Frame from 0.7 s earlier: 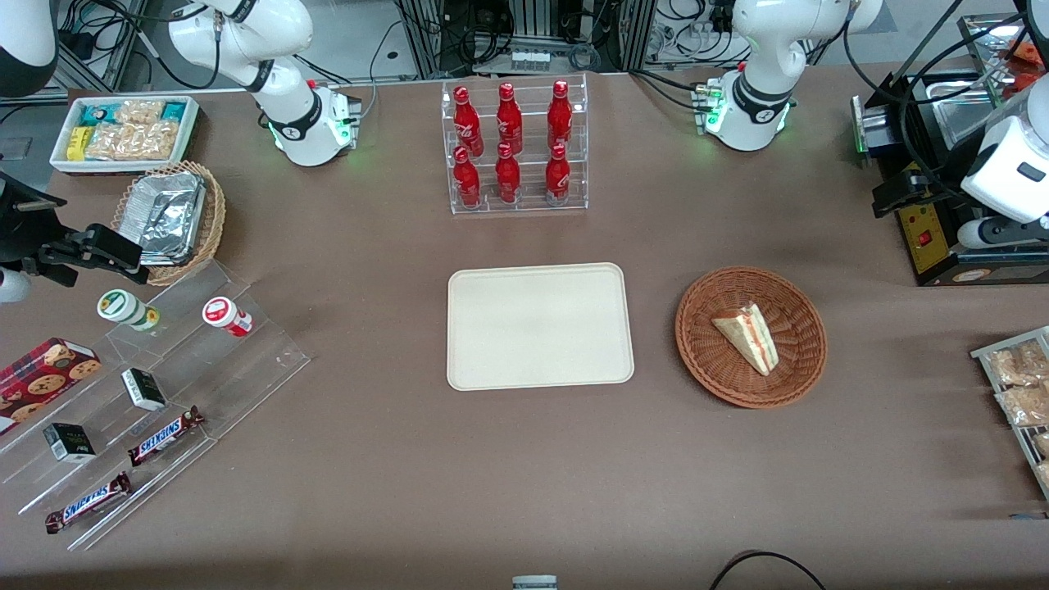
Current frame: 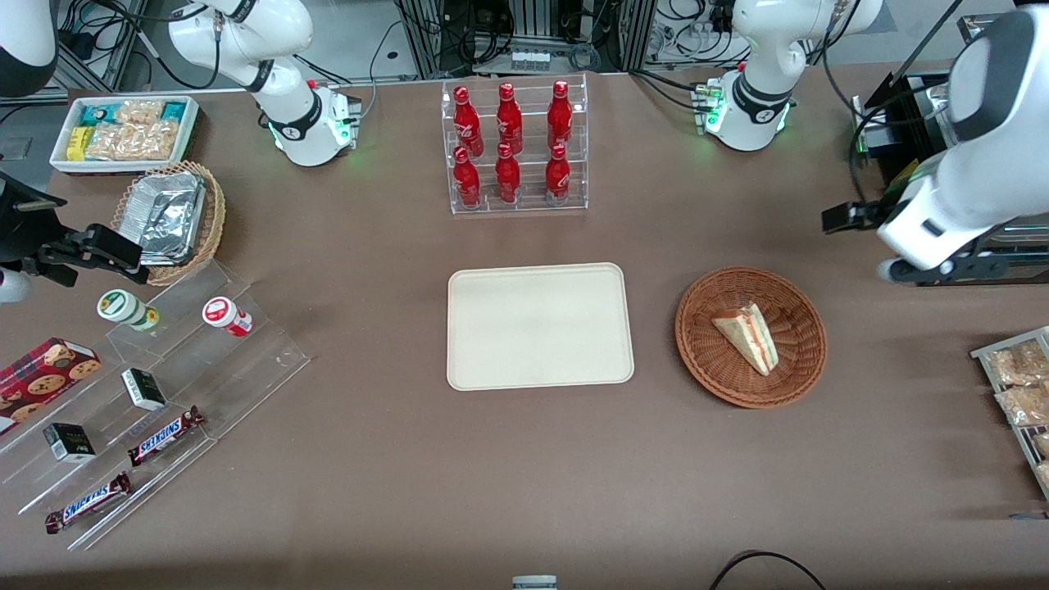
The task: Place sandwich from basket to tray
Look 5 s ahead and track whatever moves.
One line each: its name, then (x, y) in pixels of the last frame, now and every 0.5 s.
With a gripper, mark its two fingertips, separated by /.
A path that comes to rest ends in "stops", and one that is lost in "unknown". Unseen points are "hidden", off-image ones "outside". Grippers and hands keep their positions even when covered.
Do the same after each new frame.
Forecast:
triangular sandwich: (747, 338) (747, 338) (747, 338) (747, 338) (747, 338) (748, 336) (747, 326) (683, 315) (609, 322) (560, 327) (534, 324)
gripper: (829, 228)/(891, 224) (784, 273)/(837, 272) (761, 295)/(808, 288) (741, 315)/(778, 290) (733, 333)/(760, 301) (732, 330)/(748, 312) (742, 306)/(749, 301) (679, 286)/(688, 283) (601, 292)/(608, 291) (554, 305)/(561, 304) (526, 299)/(533, 298)

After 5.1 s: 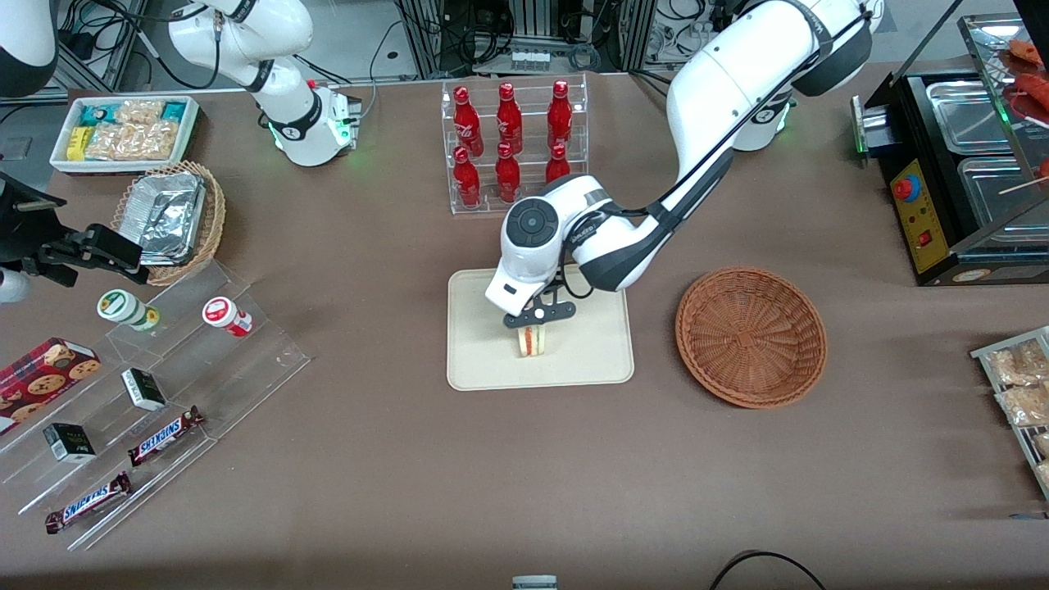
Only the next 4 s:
gripper: (525, 299)/(532, 298) (524, 305)/(540, 301) (513, 303)/(558, 292) (570, 296)/(619, 277) (638, 303)/(690, 285) (700, 287)/(757, 273) (792, 236)/(855, 233) (885, 212)/(953, 210) (943, 201)/(1011, 197)

